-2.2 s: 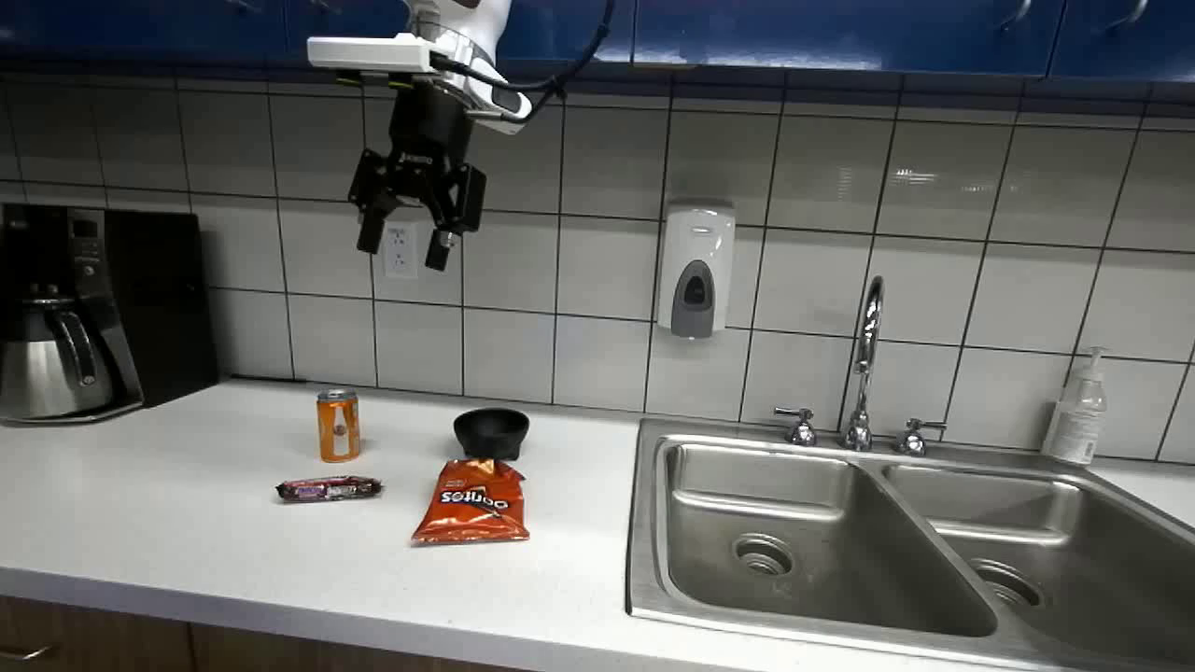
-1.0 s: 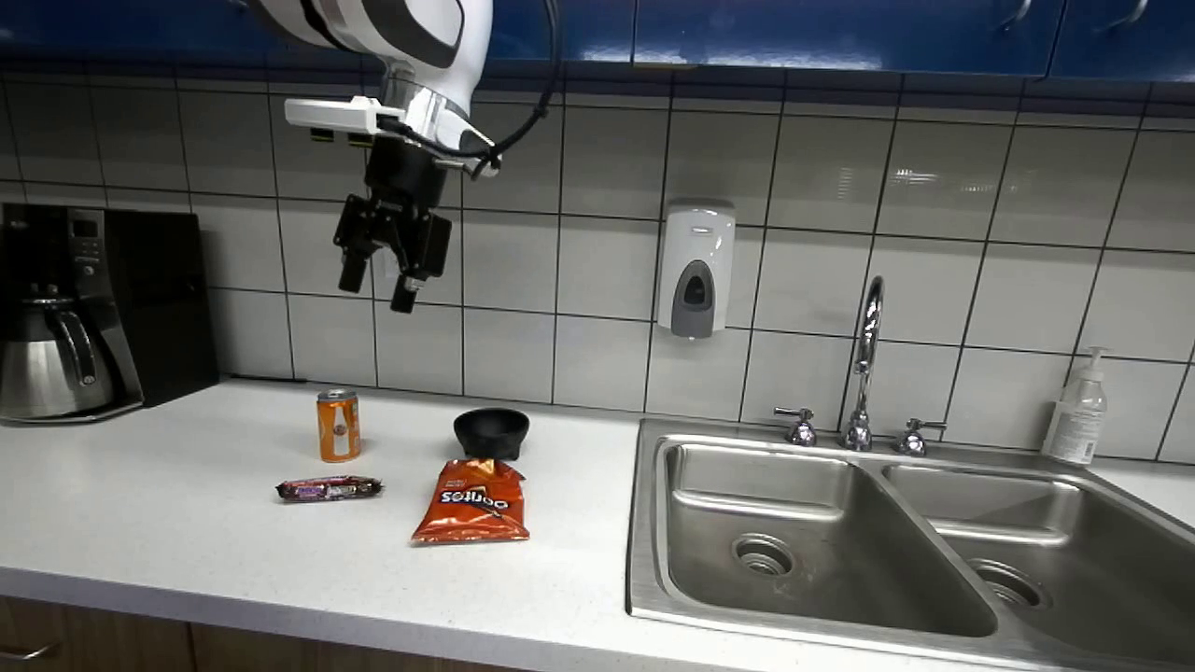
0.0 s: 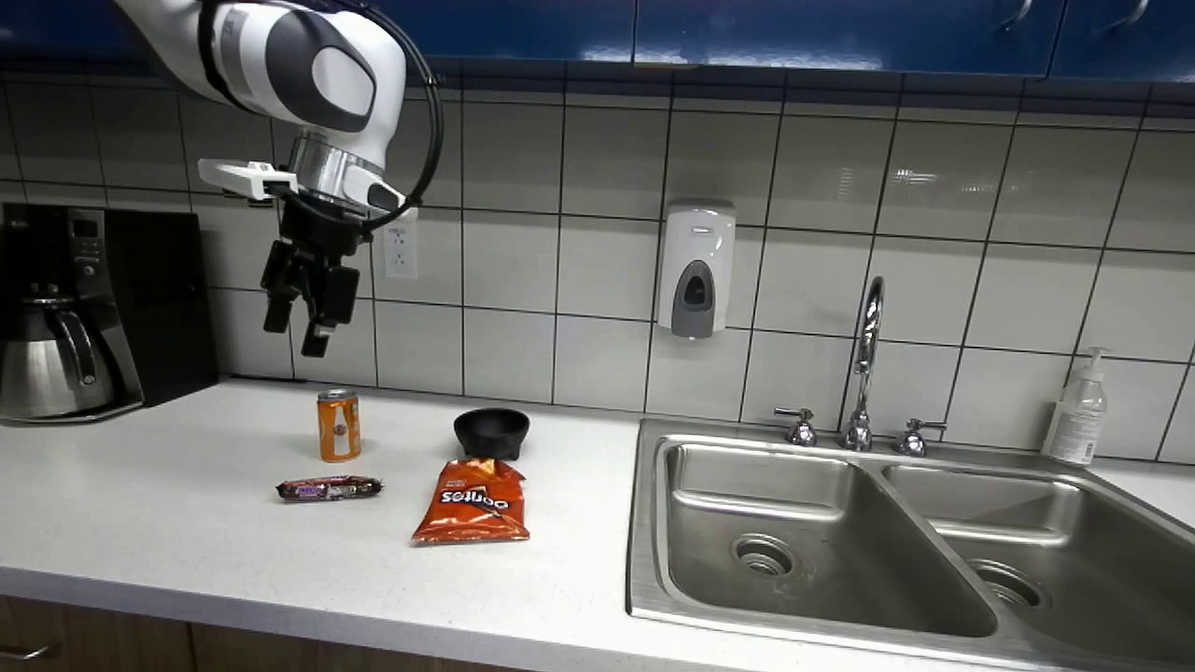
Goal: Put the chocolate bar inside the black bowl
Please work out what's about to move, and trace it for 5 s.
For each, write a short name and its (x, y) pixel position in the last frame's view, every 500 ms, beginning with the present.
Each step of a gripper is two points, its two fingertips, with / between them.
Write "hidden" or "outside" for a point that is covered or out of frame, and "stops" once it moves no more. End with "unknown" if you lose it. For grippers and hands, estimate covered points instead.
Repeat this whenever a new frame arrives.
chocolate bar in dark wrapper: (329, 489) (329, 489) (329, 489) (329, 489) (329, 489) (329, 489) (329, 489) (329, 489) (329, 489) (330, 478) (331, 465)
gripper: (316, 355)/(277, 333) (297, 391)/(268, 365) (307, 426)/(285, 398) (314, 449)/(295, 421) (321, 459)/(305, 430) (327, 472)/(312, 444) (324, 484)/(312, 455) (322, 495)/(312, 465) (316, 500)/(311, 478) (314, 486)/(312, 477) (317, 471)/(316, 463)

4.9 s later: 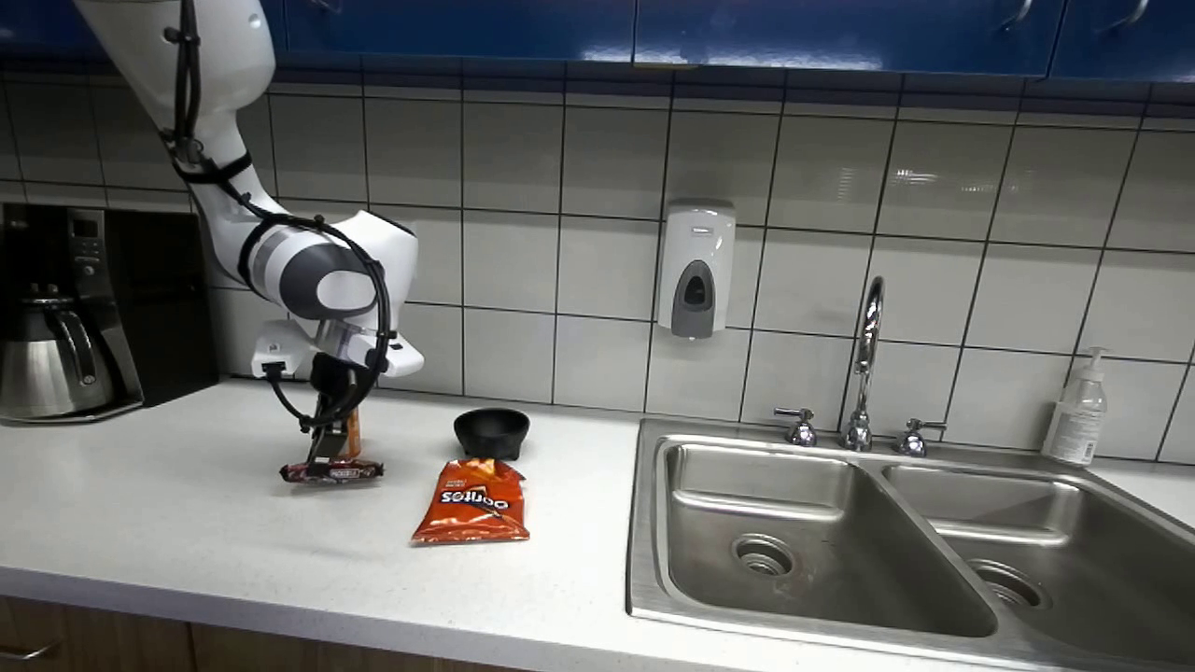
chocolate bar in dark wrapper: (331, 470) (334, 449) (340, 430) (369, 418) (405, 409) (423, 396) (444, 398) (454, 406) (463, 415) (471, 422) (476, 425)
gripper: (316, 475)/(315, 466) (318, 452)/(317, 444) (321, 432)/(320, 424) (352, 421)/(350, 413) (390, 414)/(387, 406) (411, 402)/(405, 394) (433, 404)/(427, 397) (455, 404)/(449, 397) (466, 414)/(460, 407) (471, 420)/(460, 409) (485, 418)/(457, 392)

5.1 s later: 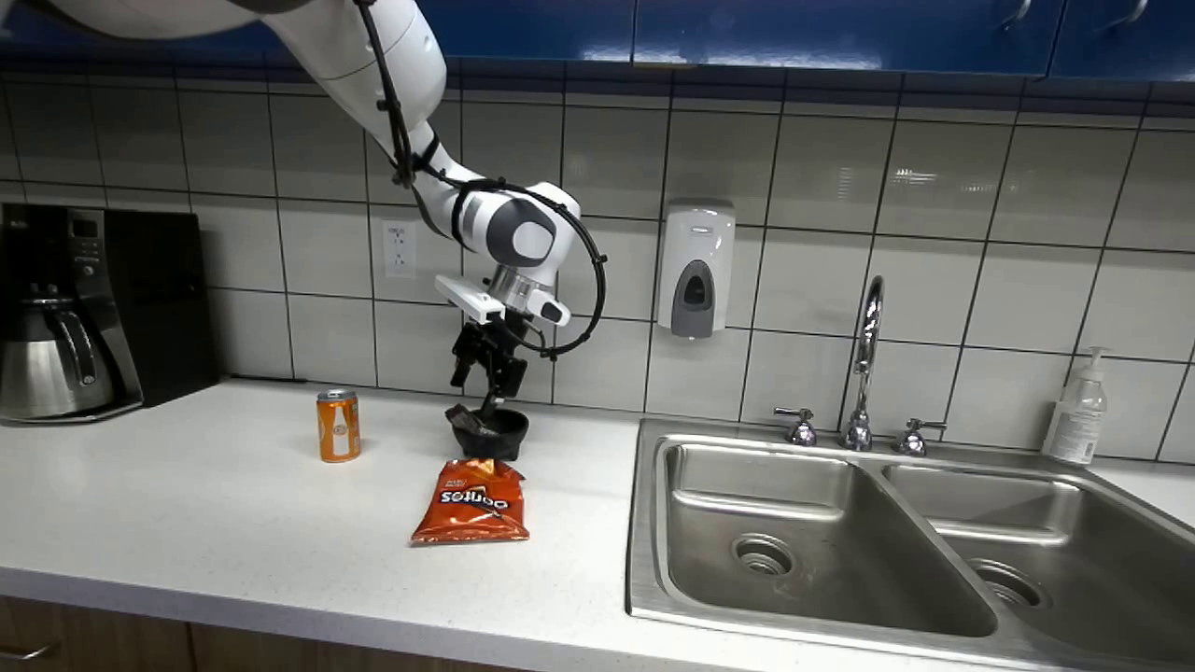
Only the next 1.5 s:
gripper: (486, 417)/(457, 390) (481, 418)/(449, 391) (455, 428)/(418, 398) (411, 460)/(364, 425)

